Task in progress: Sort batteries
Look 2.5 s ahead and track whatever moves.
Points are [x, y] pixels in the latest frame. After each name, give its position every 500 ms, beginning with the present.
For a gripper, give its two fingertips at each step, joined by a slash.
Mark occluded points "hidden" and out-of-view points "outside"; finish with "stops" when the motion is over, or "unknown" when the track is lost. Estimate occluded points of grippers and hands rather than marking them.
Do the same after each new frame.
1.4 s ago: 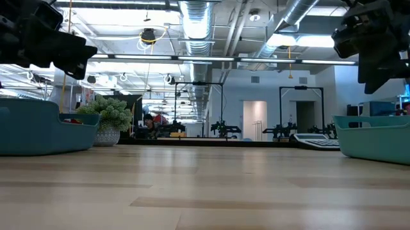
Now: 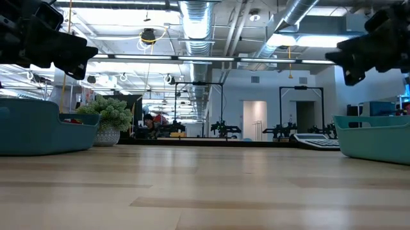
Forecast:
robot's right gripper: [336, 49]/[327, 59] [327, 69]/[320, 75] stops

